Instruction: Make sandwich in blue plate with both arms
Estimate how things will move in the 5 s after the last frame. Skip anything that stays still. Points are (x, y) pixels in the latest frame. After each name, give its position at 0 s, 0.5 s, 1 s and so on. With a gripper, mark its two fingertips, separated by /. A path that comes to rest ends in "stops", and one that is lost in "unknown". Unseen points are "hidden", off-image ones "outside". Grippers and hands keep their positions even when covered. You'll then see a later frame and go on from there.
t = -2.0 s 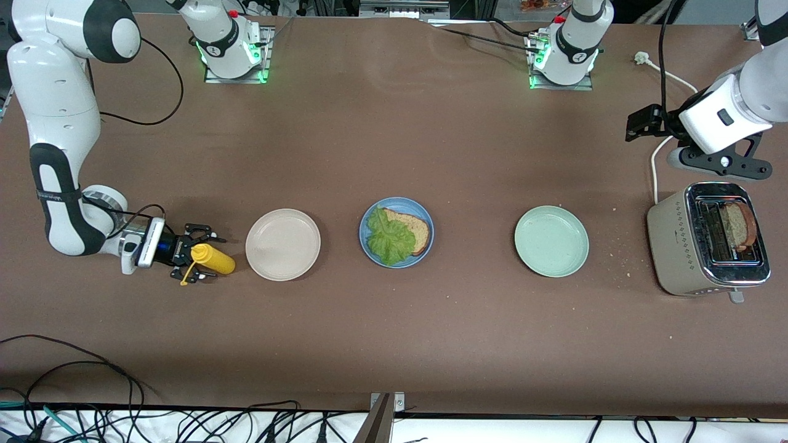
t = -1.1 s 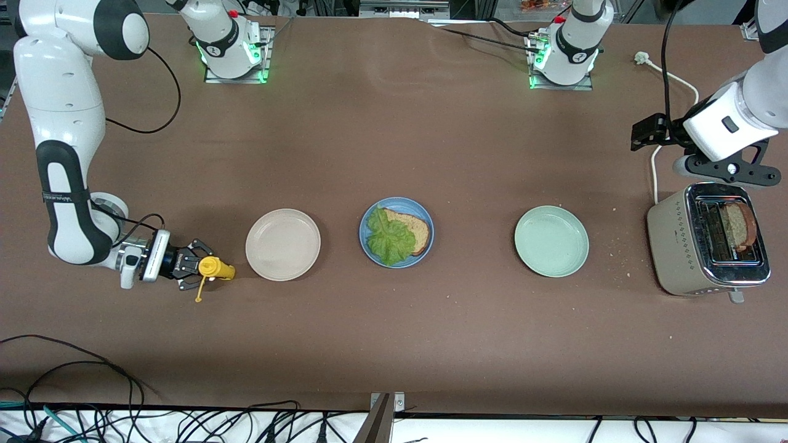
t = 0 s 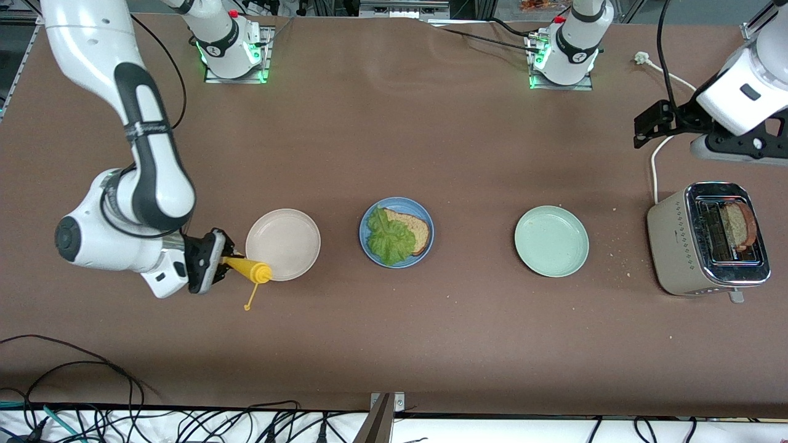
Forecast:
yellow mustard bottle: (249, 269) (286, 261) (300, 235) (313, 208) (328, 204) (341, 206) (346, 209) stops
robot's left gripper: (637, 142)/(690, 147) (640, 148)/(692, 152) (640, 143)/(691, 147) (638, 142)/(689, 146) (639, 141)/(690, 145) (640, 139)/(692, 144) (640, 139)/(692, 144) (641, 139)/(692, 144) (639, 134)/(690, 138) (638, 129)/(688, 133) (637, 127)/(687, 131)
robot's right gripper: (237, 266)/(240, 258) (257, 254)/(261, 246) (283, 228)/(288, 220) (293, 199)/(296, 192) (301, 194)/(304, 187) (322, 203)/(324, 196) stops

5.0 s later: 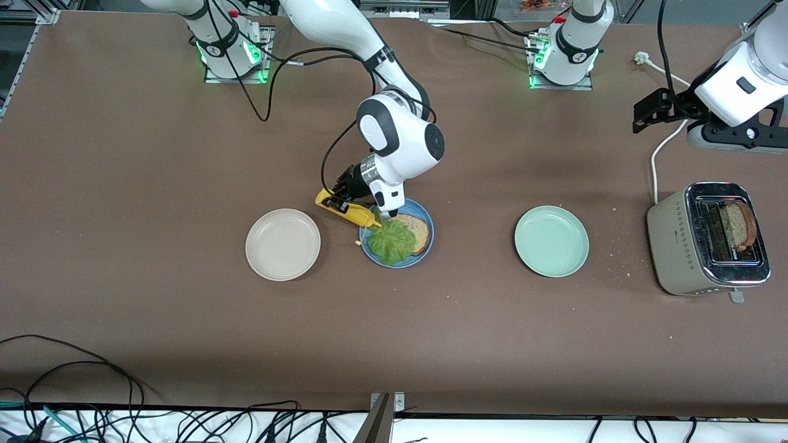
yellow mustard bottle: (348, 210) (348, 210) (348, 210) (330, 217) (310, 225) (289, 233) (220, 242) (203, 247) (204, 249) (207, 252) (209, 256)
robot's left gripper: (636, 127)/(686, 132) (636, 131)/(686, 136) (636, 136)/(686, 141) (641, 137)/(692, 141) (643, 152)/(694, 155) (659, 151)/(712, 153) (665, 150)/(718, 152) (673, 150)/(726, 151) (685, 143)/(738, 142) stops
robot's right gripper: (324, 204)/(327, 198) (324, 204)/(327, 198) (325, 205)/(327, 198) (323, 204)/(327, 197) (300, 208)/(304, 200) (253, 228)/(256, 219) (205, 245)/(206, 235) (199, 255)/(198, 246) (212, 257)/(211, 249) (240, 261)/(240, 253) (232, 261)/(232, 255)

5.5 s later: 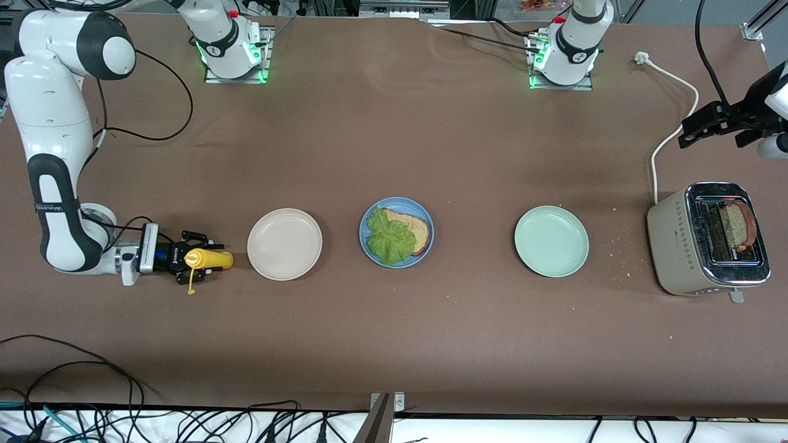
toasted bread slice: (739, 225) (739, 225) (739, 225) (739, 225) (739, 225) (739, 225) (739, 225) (739, 225) (739, 225) (739, 225) (708, 219)
robot's left gripper: (682, 143)/(735, 141) (689, 142)/(741, 140) (689, 141)/(741, 139) (687, 140)/(740, 139) (683, 140)/(735, 139) (686, 137)/(739, 137) (694, 155)/(744, 153) (737, 205)/(785, 204) (742, 221)/(782, 220) (737, 222)/(755, 222) (754, 219)/(759, 219)
robot's right gripper: (223, 267)/(224, 248) (204, 272)/(208, 242) (181, 276)/(185, 243) (153, 274)/(157, 238) (125, 259)/(139, 225) (103, 230)/(135, 206) (113, 190)/(155, 180) (88, 183)/(131, 178) (71, 182)/(117, 178) (57, 183)/(106, 179) (58, 183)/(106, 179)

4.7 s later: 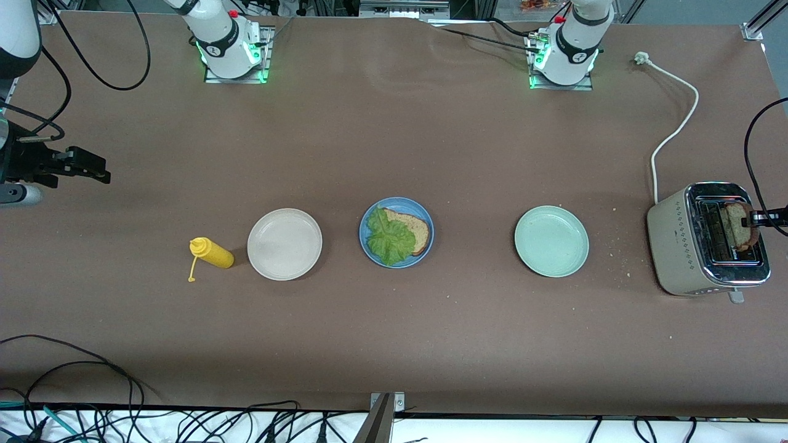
toasted bread slice: (739, 225) (690, 216) (642, 206) (550, 205) (450, 218) (401, 225) (400, 228) (405, 230) stops
robot's left gripper: (744, 221)/(753, 221) (766, 212)/(770, 212) (721, 185)/(725, 186) (561, 192)/(563, 194) (472, 212)/(474, 213) (411, 223)/(412, 223) (421, 228)/(424, 229) (435, 232)/(447, 241) (457, 238)/(475, 252) (507, 240)/(534, 257) (578, 199)/(619, 217)

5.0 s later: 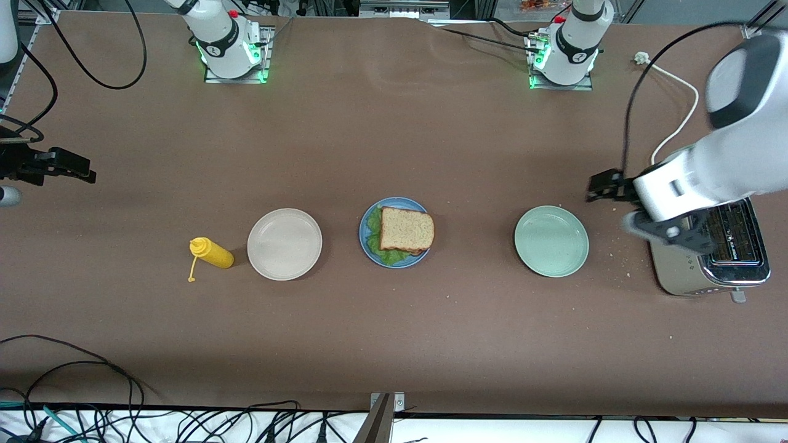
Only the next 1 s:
robot's left gripper: (587, 197)/(629, 214) (647, 171)/(696, 181) (639, 160)/(688, 169)

